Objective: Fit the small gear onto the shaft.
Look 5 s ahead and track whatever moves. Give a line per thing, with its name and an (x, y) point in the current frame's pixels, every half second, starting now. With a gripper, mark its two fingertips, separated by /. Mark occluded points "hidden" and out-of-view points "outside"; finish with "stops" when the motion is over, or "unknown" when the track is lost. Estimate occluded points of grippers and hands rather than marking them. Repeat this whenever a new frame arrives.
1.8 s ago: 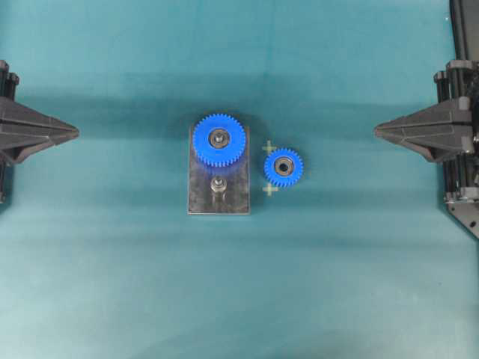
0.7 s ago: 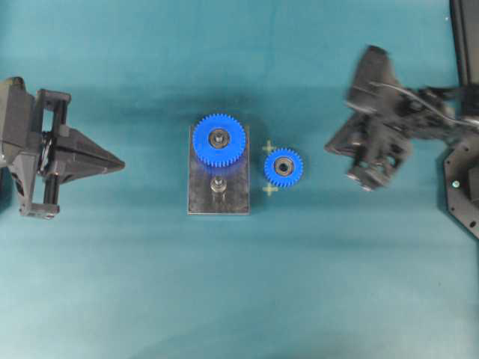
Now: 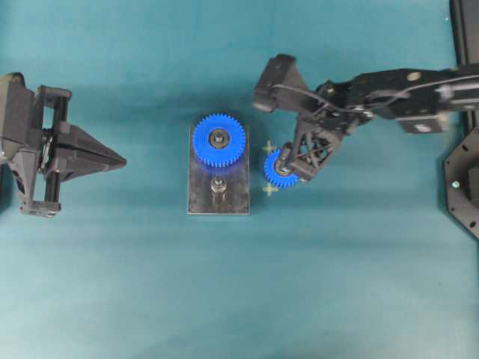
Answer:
small blue gear: (284, 167) (284, 167) (284, 167) (284, 167) (276, 165) (231, 172) (215, 179) stops
robot's right gripper: (285, 164)/(301, 130) (290, 165)/(305, 130) (285, 169)/(300, 134) (288, 170)/(300, 141) (282, 161)/(289, 146) (235, 169)/(241, 152) (218, 176)/(224, 159) (223, 177)/(229, 160) (225, 175)/(230, 158) (222, 181)/(232, 149) (211, 161)/(213, 156)

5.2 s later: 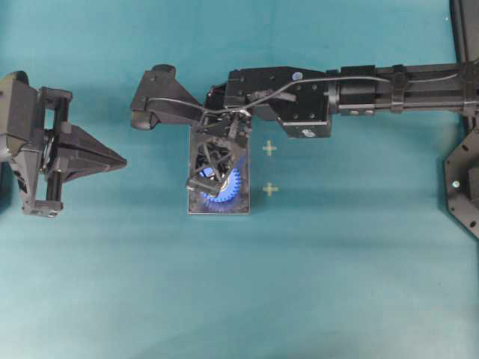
robot's right gripper: (213, 161)/(213, 161) (249, 168)/(249, 168) (236, 172)/(236, 172) (223, 163)/(223, 163) (253, 199)/(253, 199) (228, 159)/(228, 159) (254, 212)/(254, 212) (278, 173)/(278, 173) (287, 167)/(287, 167) (286, 171)/(286, 171) (285, 172)/(285, 172)

